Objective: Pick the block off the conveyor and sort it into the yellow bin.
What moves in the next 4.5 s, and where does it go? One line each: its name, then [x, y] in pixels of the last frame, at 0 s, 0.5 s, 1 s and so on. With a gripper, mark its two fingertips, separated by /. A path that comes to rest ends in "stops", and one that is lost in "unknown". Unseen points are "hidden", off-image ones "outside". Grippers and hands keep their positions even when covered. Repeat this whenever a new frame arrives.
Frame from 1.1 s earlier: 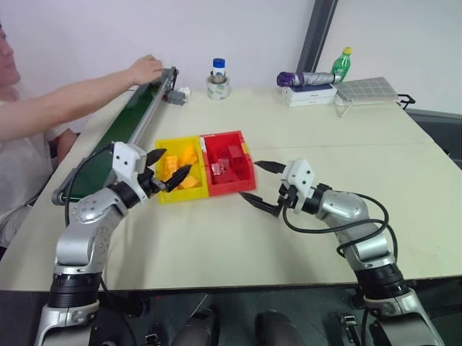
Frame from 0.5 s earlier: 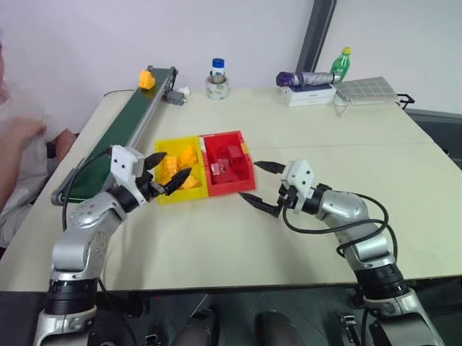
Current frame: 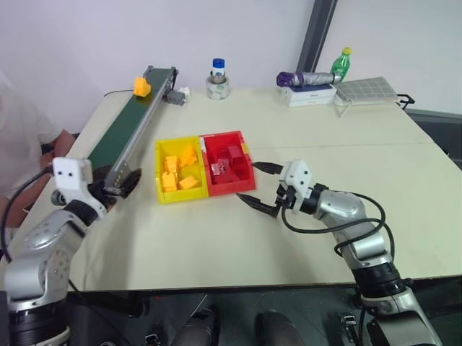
yellow toy block: [142, 87] [137, 95] [131, 104] [124, 113] [118, 123] [108, 136] [104, 145] [132, 141] [167, 149] [183, 168]
left gripper: [113, 166]/[141, 169] [79, 174]/[111, 175] [58, 168]/[92, 165] [62, 164]/[96, 161] [63, 152]/[95, 149] [79, 148]/[109, 143] [93, 143]/[119, 139] [120, 135]/[142, 132] [150, 135]/[173, 136] [157, 142]/[181, 149]

